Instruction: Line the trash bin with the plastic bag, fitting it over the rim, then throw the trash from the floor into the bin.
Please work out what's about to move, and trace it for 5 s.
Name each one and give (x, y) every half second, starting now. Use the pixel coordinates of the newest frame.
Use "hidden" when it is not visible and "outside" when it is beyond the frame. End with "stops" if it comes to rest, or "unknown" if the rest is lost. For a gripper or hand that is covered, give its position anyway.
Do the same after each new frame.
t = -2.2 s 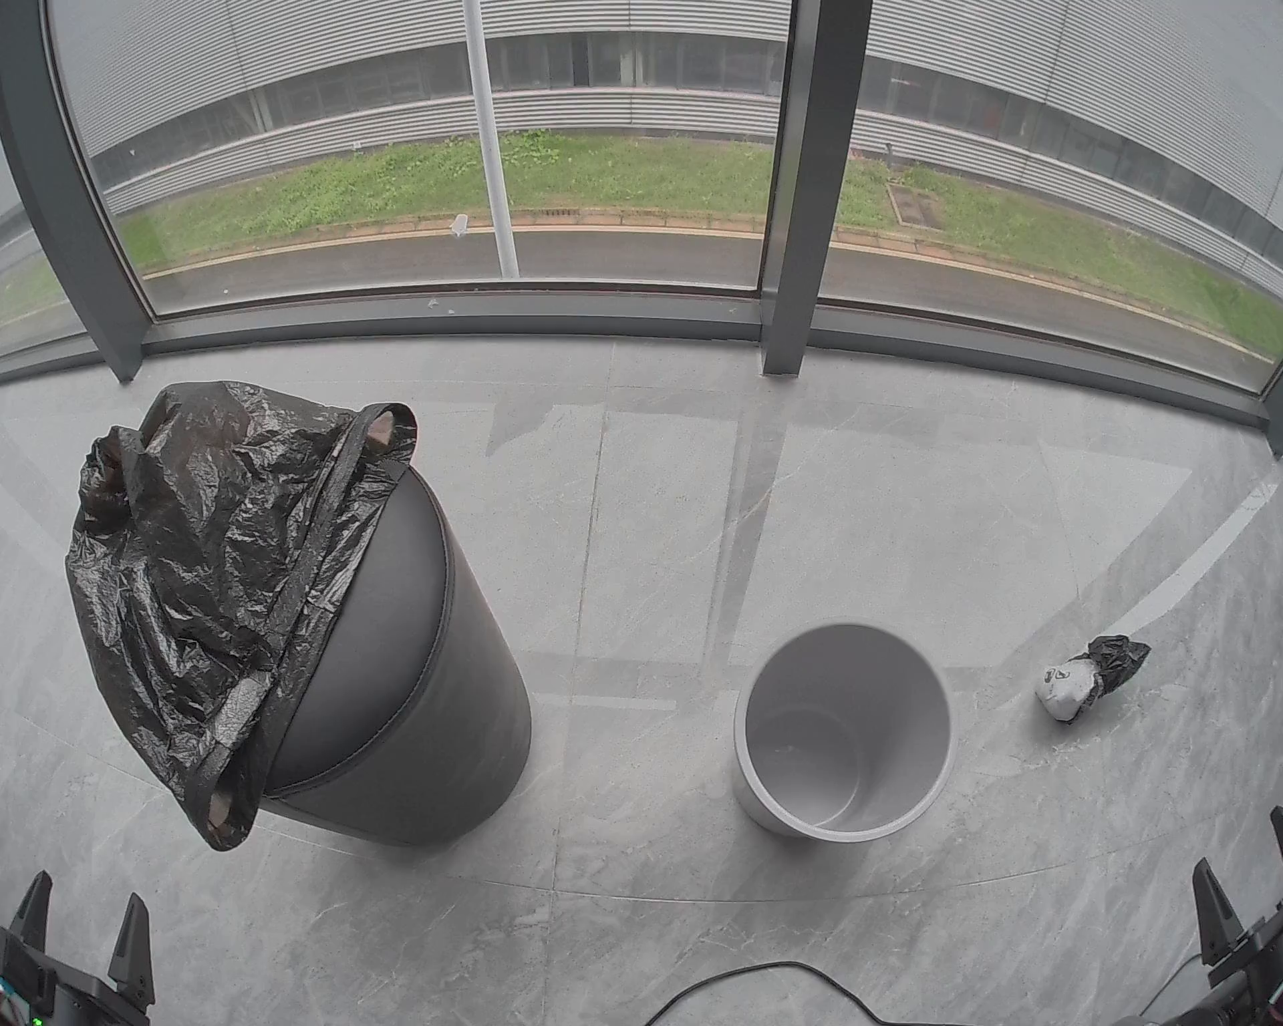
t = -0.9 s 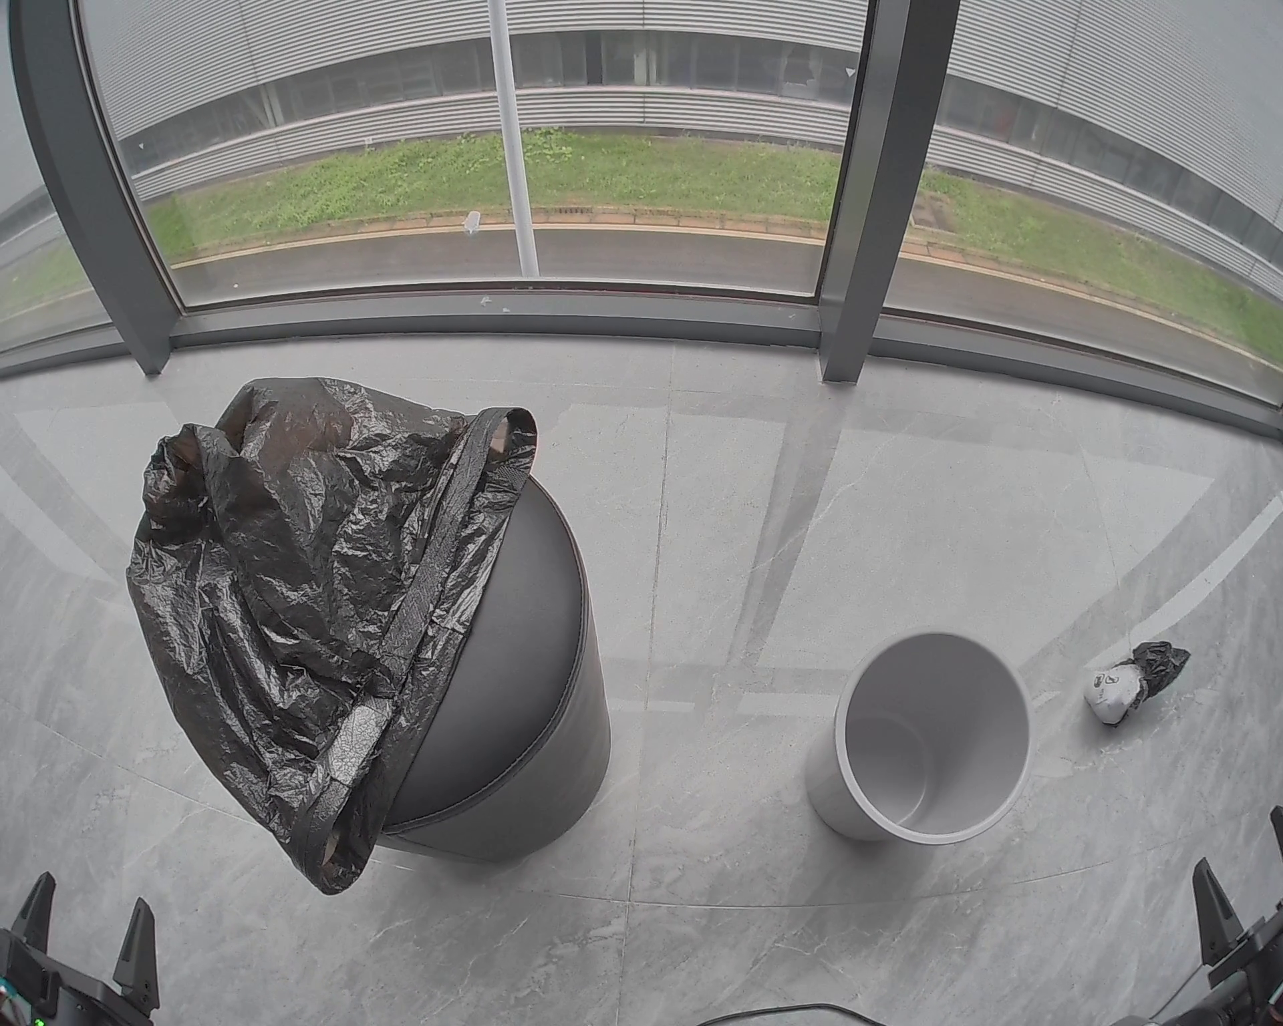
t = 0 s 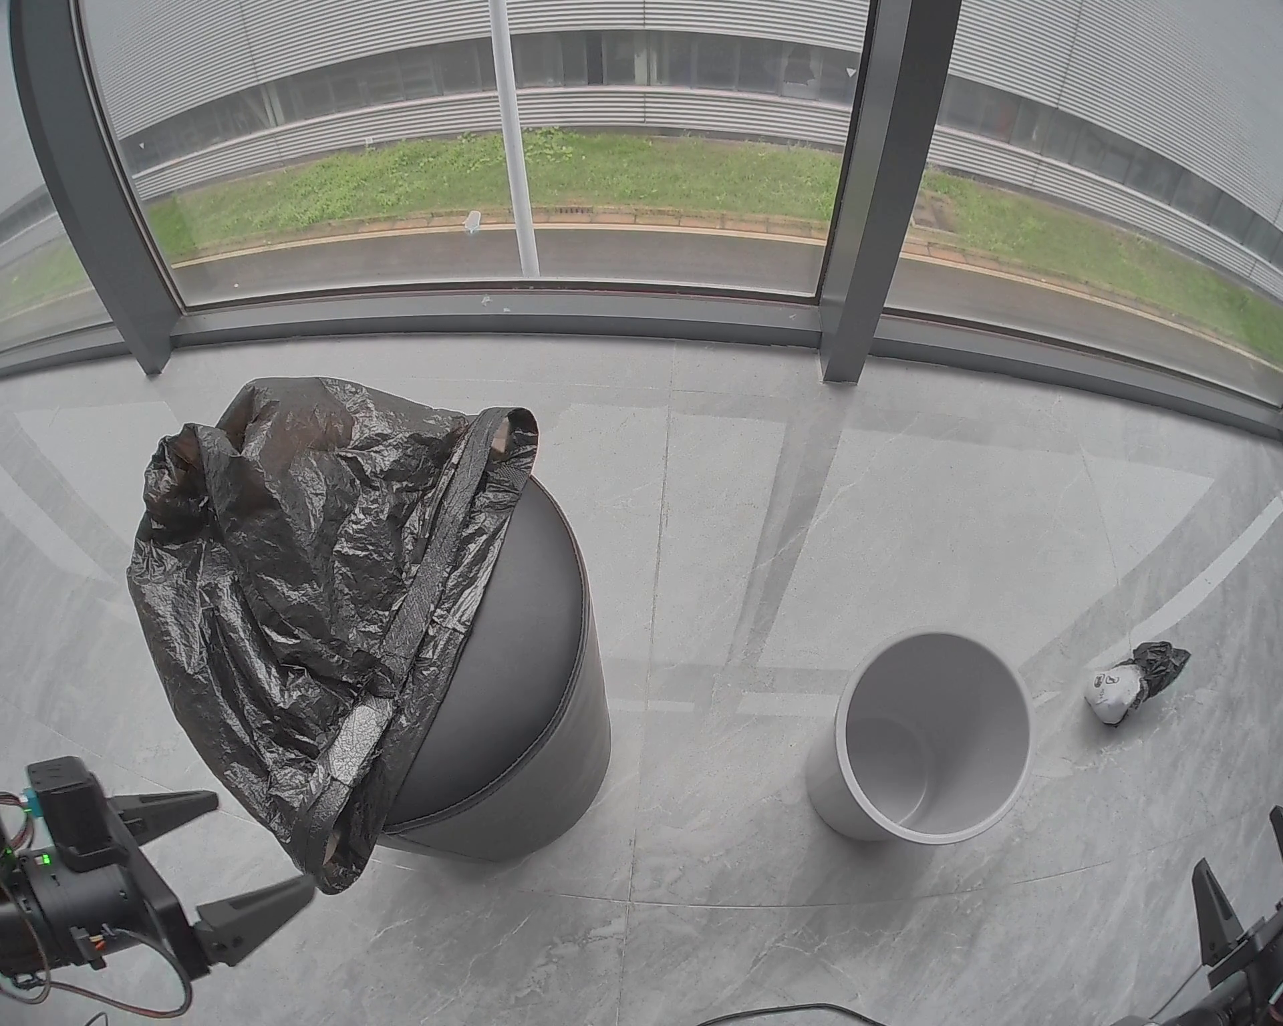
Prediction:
black plastic bag: (317, 595) (317, 594) (317, 592) (319, 594) (333, 558) (382, 507) (419, 485) (414, 460) (395, 453) (387, 467) (387, 481)
robot's left gripper: (224, 848) (291, 842) (305, 810) (310, 799) (297, 742) (292, 490) (272, 436) (249, 363) (213, 323) (207, 373) (196, 375)
robot's right gripper: (1259, 855) (1260, 855) (1260, 855) (1260, 855) (1260, 855) (1254, 844) (1272, 591) (919, 464) (654, 500) (646, 429) (609, 472)

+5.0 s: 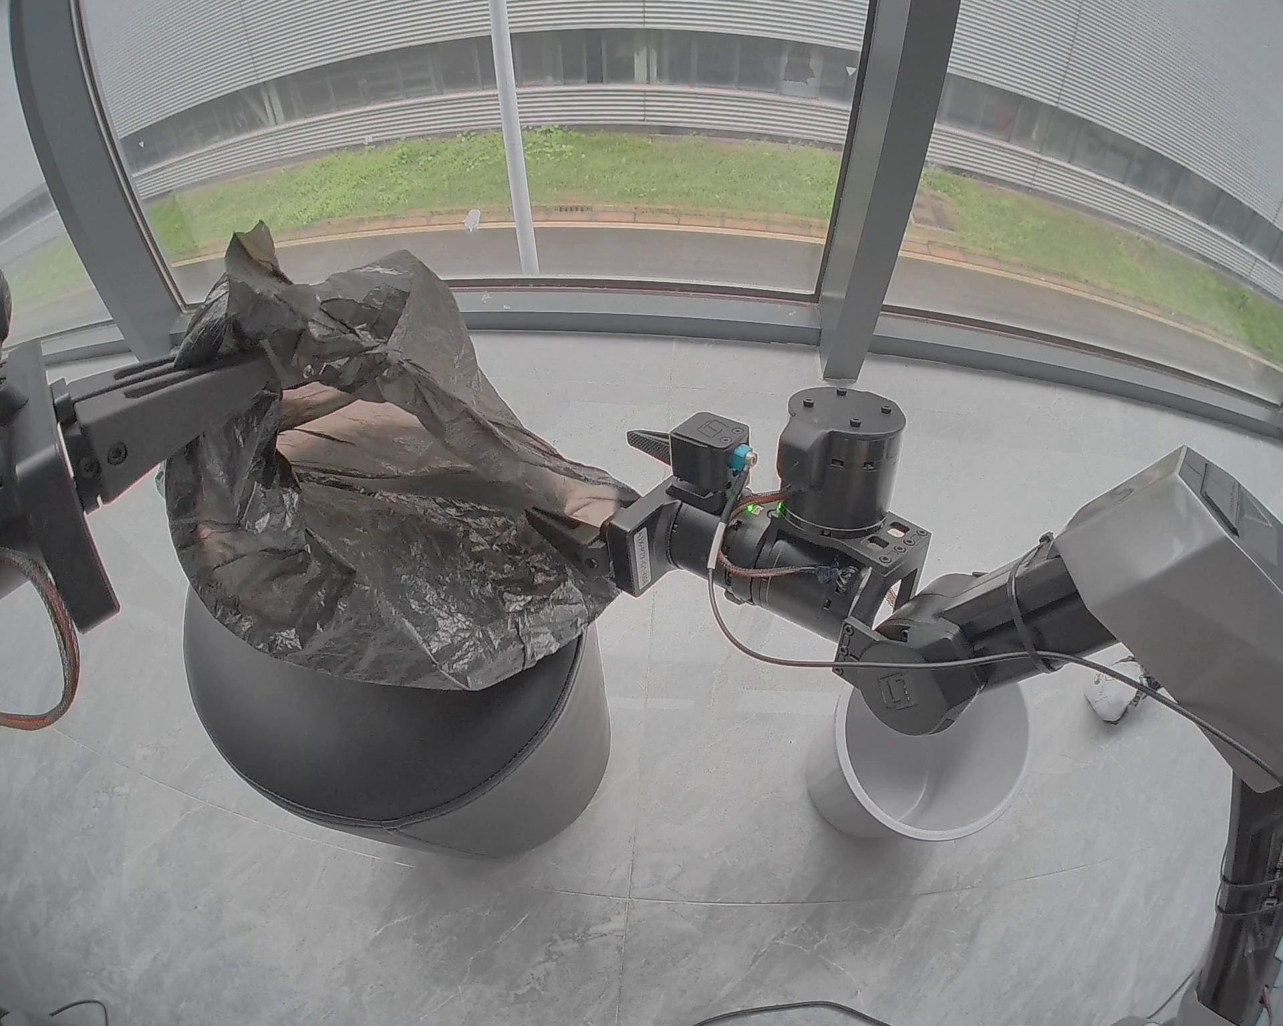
black plastic bag: (387, 481) (409, 489) (587, 538) (766, 587) (802, 643) (788, 729) (745, 756) (702, 784) (706, 822) (714, 814) (724, 776)
crumpled white and black trash: (1135, 681) (1135, 681) hidden hidden hidden hidden hidden hidden (1034, 717) stops
robot's left gripper: (196, 375) (188, 385) (360, 396) (580, 427) (626, 502) (632, 623) (631, 701) (577, 777) (581, 797) (565, 817) (606, 758)
robot's right gripper: (609, 472) (641, 499) (783, 529) (942, 620) (972, 661) (947, 727) (880, 746) (792, 739) (796, 808) (812, 823) (819, 703)

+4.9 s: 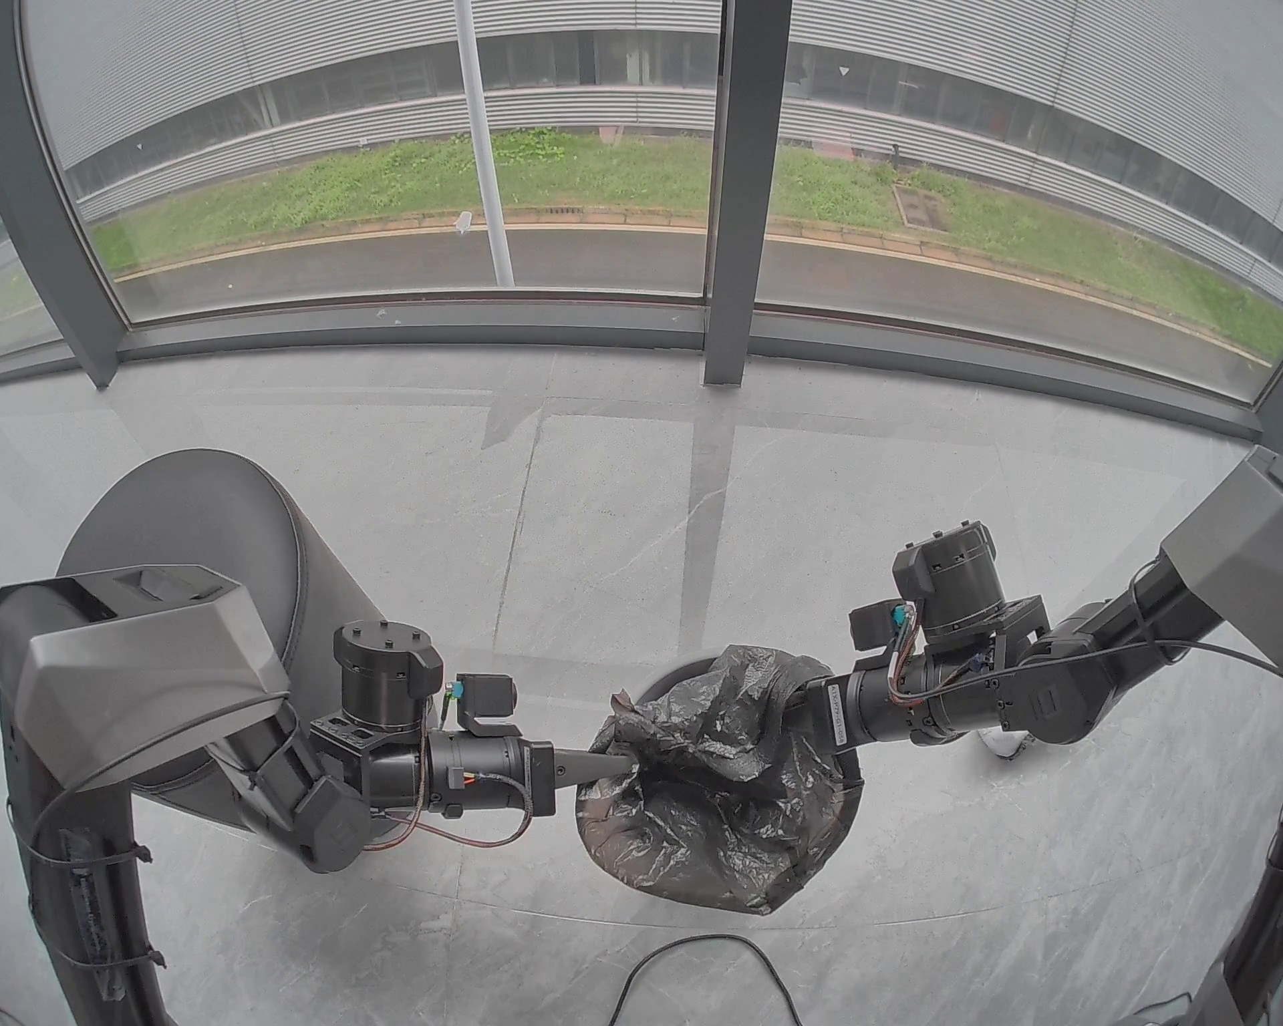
black plastic bag: (722, 782) (734, 755) (732, 767) (728, 764) (727, 759) (725, 753) (724, 747) (714, 745) (712, 740) stops
robot's left gripper: (601, 762) (610, 741) (596, 730) (585, 743) (587, 725) (593, 705) (590, 701) (577, 713) stops
robot's right gripper: (806, 706) (837, 669) (858, 704) (873, 704) (870, 684) (855, 654) (834, 603) (832, 601) (834, 582) (835, 577) (860, 614)

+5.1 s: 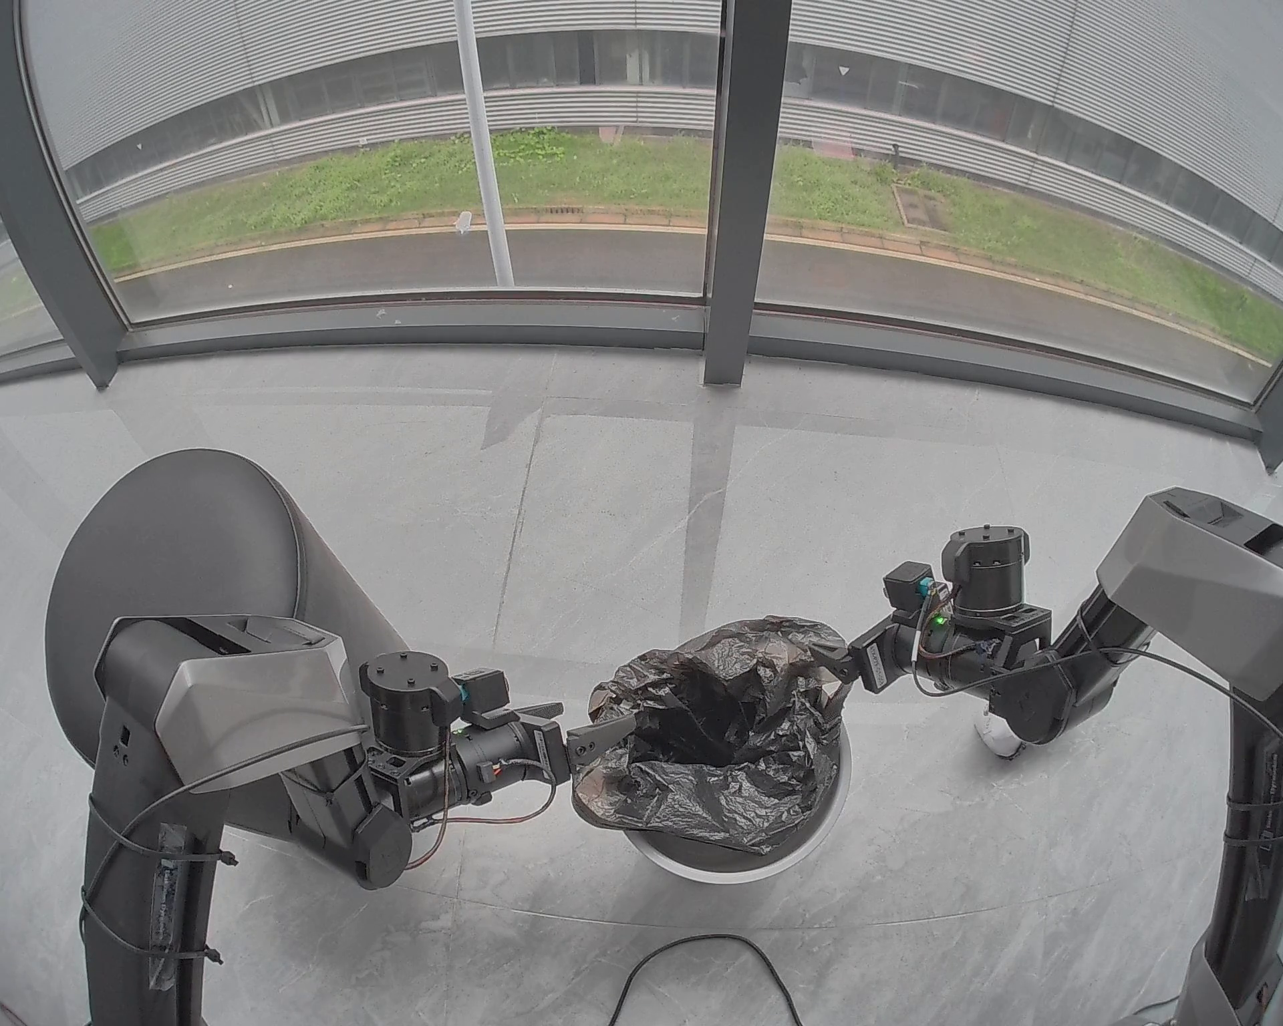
black plastic bag: (714, 733) (718, 719) (716, 649) (714, 643) (713, 639) (712, 641) (717, 650) (723, 662) stops
crumpled white and black trash: (1034, 717) (1032, 707) (1022, 653) stops
robot's left gripper: (578, 718) (593, 733) (599, 697) (594, 663) (576, 659) (554, 657) (553, 662) (557, 675) stops
robot's right gripper: (866, 616) (886, 631) (859, 671) (828, 646) (817, 647) (803, 648) (814, 641) (854, 684) (850, 695) (899, 639) (884, 623)

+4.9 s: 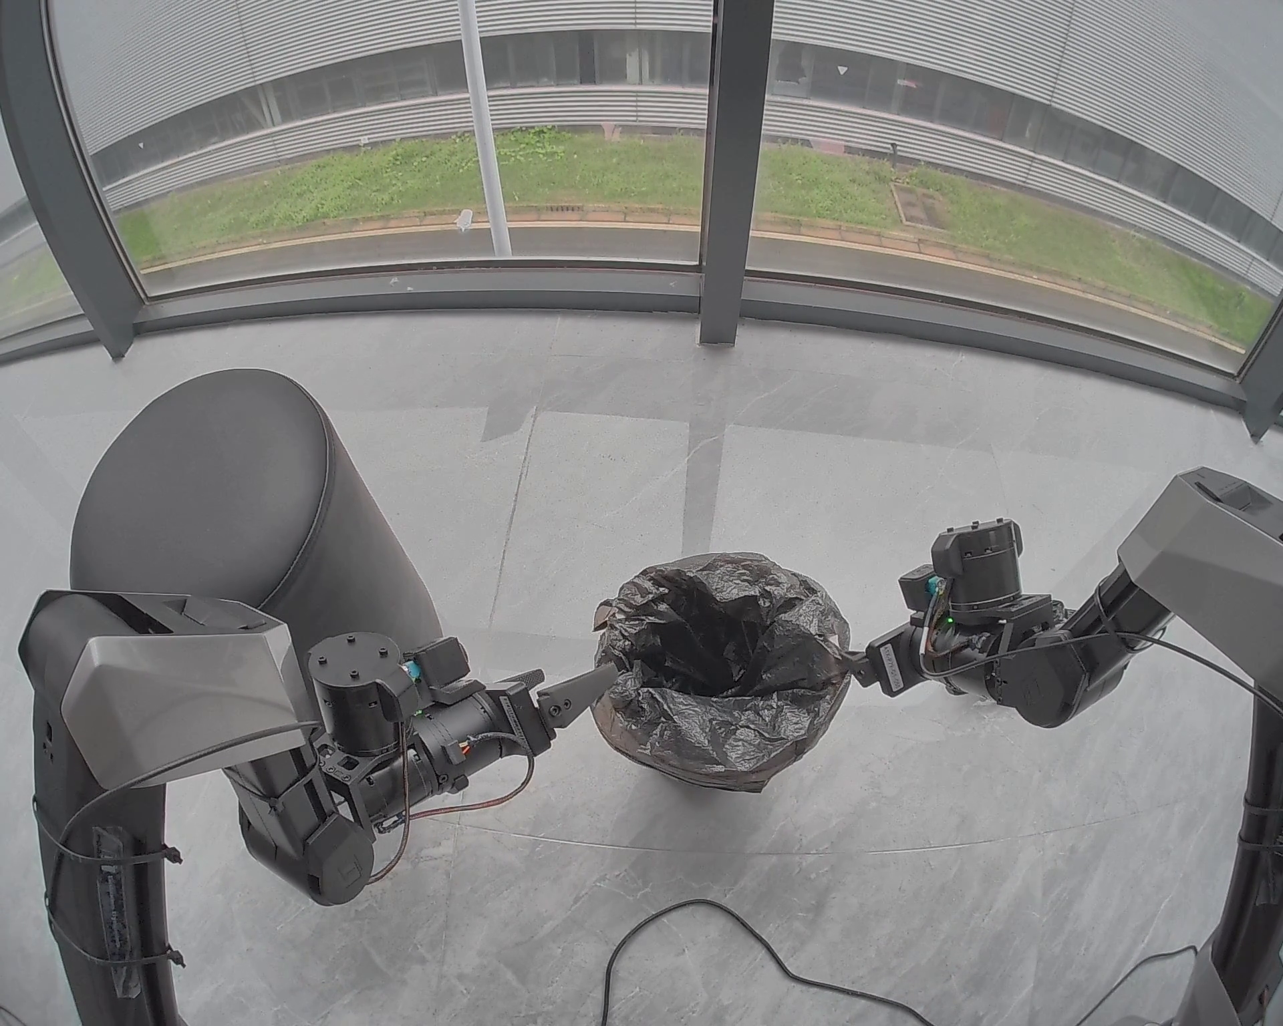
black plastic bag: (722, 667) (720, 667) (721, 667) (725, 666) (729, 667) (732, 668) (732, 672) (733, 677) (731, 704) (727, 745) (697, 763)
crumpled white and black trash: (1020, 643) (1020, 643) (1020, 643) (1020, 643) (1020, 643) (1020, 643) (1021, 647) (1022, 653) (1023, 672) (1024, 700) (1010, 713)
robot's left gripper: (556, 682) (590, 698) (626, 707) (618, 703) (643, 702) (635, 699) (613, 714) (581, 600) (585, 607) (611, 652) (631, 649)
robot's right gripper: (899, 628) (849, 651) (884, 659) (897, 655) (900, 651) (917, 657) (997, 653) (1062, 615) (1072, 631) (1089, 647) (1076, 631)

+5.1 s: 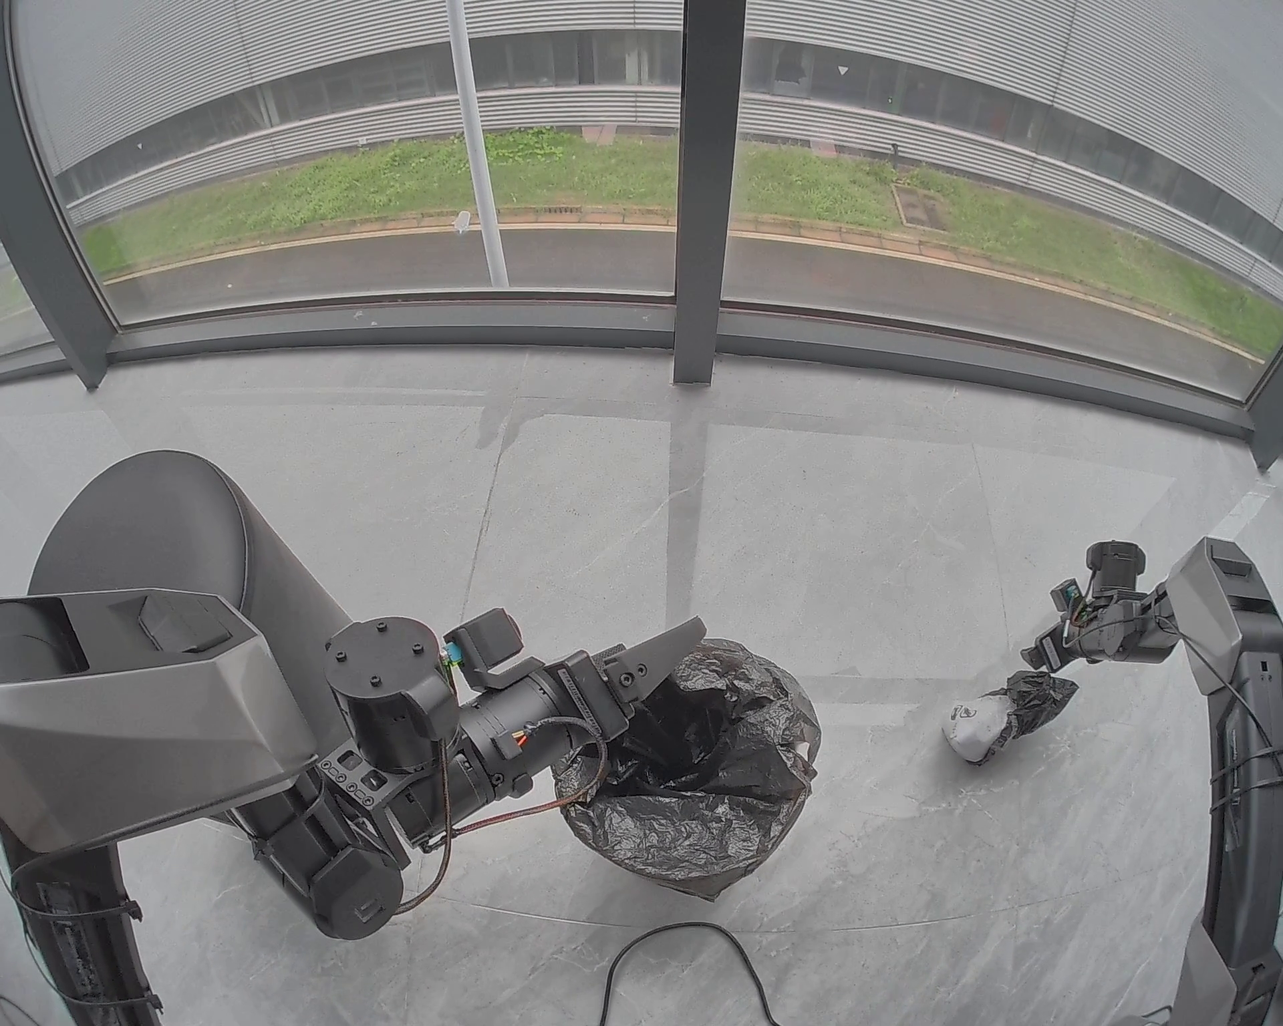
black plastic bag: (690, 765) (690, 767) (690, 769) (690, 769) (690, 769) (690, 769) (690, 769) (690, 769) (700, 772) (713, 775) (724, 778)
crumpled white and black trash: (1006, 715) (1003, 744) (1000, 772) (997, 799) (992, 824) (1020, 739) (961, 688) (902, 637) (837, 675) (771, 734) (718, 782)
robot's left gripper: (636, 653) (629, 669) (620, 680) (623, 694) (633, 694) (634, 678) (629, 656) (616, 650) (589, 640) (575, 621) (573, 621)
robot's right gripper: (1065, 631) (1033, 643) (1016, 720) (1001, 753) (1004, 785) (1022, 696) (1014, 544) (895, 529) (773, 645) (731, 683) (719, 680)

